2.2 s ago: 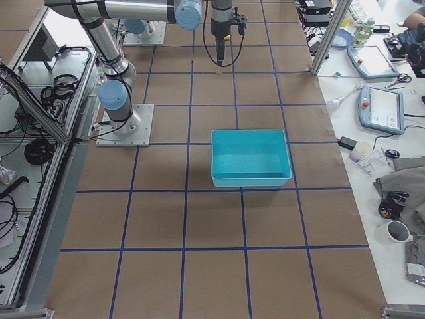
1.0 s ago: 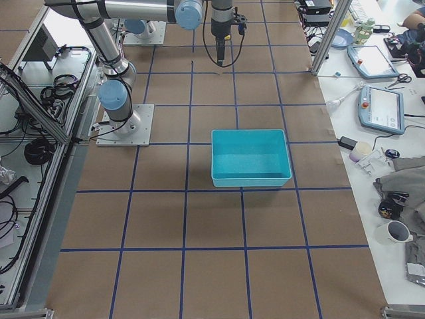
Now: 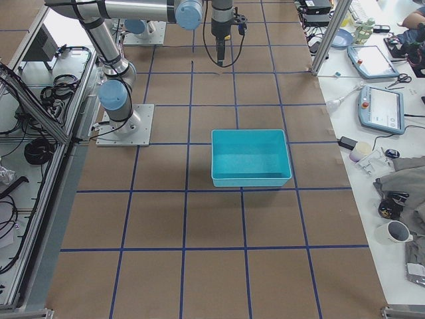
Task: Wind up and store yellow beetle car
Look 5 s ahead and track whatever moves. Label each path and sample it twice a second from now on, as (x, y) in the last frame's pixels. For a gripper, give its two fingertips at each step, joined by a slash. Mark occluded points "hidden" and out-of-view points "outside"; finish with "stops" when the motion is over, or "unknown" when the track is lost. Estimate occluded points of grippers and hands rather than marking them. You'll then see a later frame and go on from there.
robot's left gripper: outside outside outside outside/(225, 0) (239, 9)/(226, 13) (240, 19)/(227, 20) (234, 27)/(222, 27) (232, 29)/(220, 29) stops

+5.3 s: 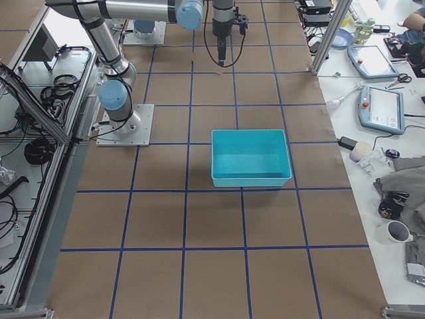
yellow beetle toy car: hidden hidden hidden hidden hidden (242, 82) (245, 92) (247, 98) stops
robot's left gripper: (229, 27)/(223, 27) (228, 23)/(222, 24) (229, 22)/(222, 22) (232, 20)/(220, 21) (235, 18)/(222, 19) (245, 8)/(233, 12) outside/(239, 1) outside outside outside outside
robot's right gripper: (221, 52)/(221, 65) (221, 52)/(221, 65) (221, 52)/(221, 65) (221, 52)/(221, 65) (221, 53)/(221, 65) (221, 53)/(221, 66) (221, 56)/(222, 69) (227, 62)/(237, 73) (236, 76)/(253, 81) (239, 84)/(257, 84) (240, 88)/(256, 85)

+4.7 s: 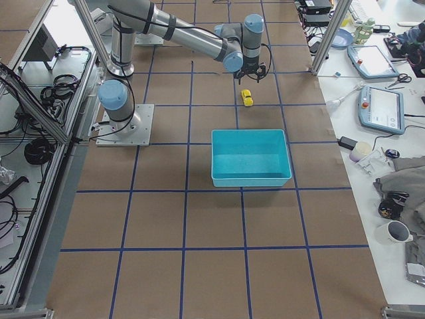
yellow beetle toy car: (247, 98) (247, 98) (247, 98) (251, 94) (257, 91) (262, 87) (260, 103) (256, 125) (251, 144) (247, 154) (246, 158)
robot's right gripper: (240, 84)/(257, 82) (241, 90)/(256, 86) (240, 94)/(255, 91) (239, 96)/(252, 94) (243, 97)/(251, 96) (254, 89)/(263, 87) (259, 89)/(269, 89) (252, 118)/(262, 119) (246, 141)/(256, 142) (241, 152)/(250, 153) (238, 158)/(247, 160)

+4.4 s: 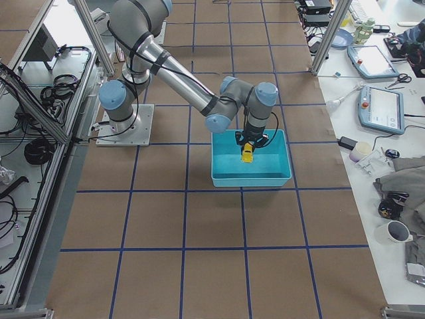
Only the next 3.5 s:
yellow beetle toy car: (247, 153) (246, 157) (245, 161) stops
robot's right gripper: (242, 150)/(252, 151) (238, 158)/(247, 159) (238, 156)/(256, 159) (239, 138)/(258, 146) (231, 108)/(238, 125) (235, 77)/(235, 93) (230, 55)/(232, 69) (223, 48)/(227, 62)

